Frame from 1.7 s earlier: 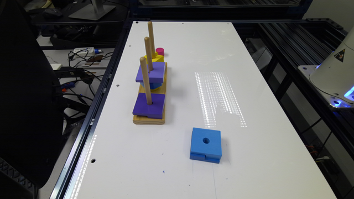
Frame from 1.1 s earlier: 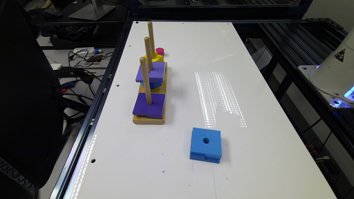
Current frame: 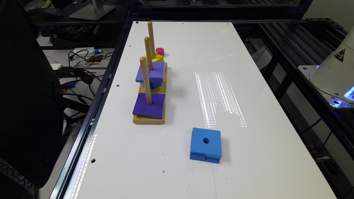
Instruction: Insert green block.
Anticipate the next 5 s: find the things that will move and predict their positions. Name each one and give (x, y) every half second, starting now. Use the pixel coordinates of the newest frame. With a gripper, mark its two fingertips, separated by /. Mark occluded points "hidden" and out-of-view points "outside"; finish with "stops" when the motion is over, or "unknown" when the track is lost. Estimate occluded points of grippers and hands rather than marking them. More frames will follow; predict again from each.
green square block: hidden hidden (170, 18) (163, 33) (159, 41) (157, 45) (157, 45) (157, 46) (157, 46) (156, 44) (155, 42)
white robot gripper: outside outside (163, 34)/(166, 20) (155, 49)/(160, 34) (151, 58)/(156, 42) (149, 61)/(155, 45) (149, 61)/(155, 45) (150, 62)/(155, 46) (150, 62)/(155, 46) (149, 60)/(155, 44) (148, 57)/(154, 42)

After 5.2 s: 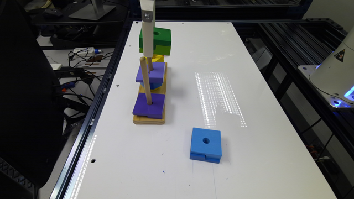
green square block: (155, 41) (152, 41) (149, 43) (148, 47) (147, 51) (147, 53) stops
white robot gripper: (148, 56)/(153, 41) (145, 56)/(150, 41) (142, 58)/(148, 43) (141, 62)/(147, 46) (140, 66)/(147, 50) (140, 67)/(147, 51) stops

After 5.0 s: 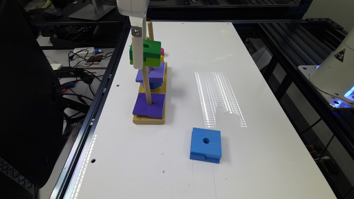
green square block: (145, 53) (145, 53) (145, 53) (145, 54) (144, 56) (143, 59) (143, 60) (143, 60) (143, 62) stops
white robot gripper: (138, 68)/(145, 52) (138, 68)/(145, 52) (138, 68)/(145, 52) (137, 69)/(145, 53) (137, 72)/(144, 55) (136, 75)/(143, 58) (136, 75)/(143, 59) (136, 76)/(144, 60) (137, 78)/(144, 62) stops

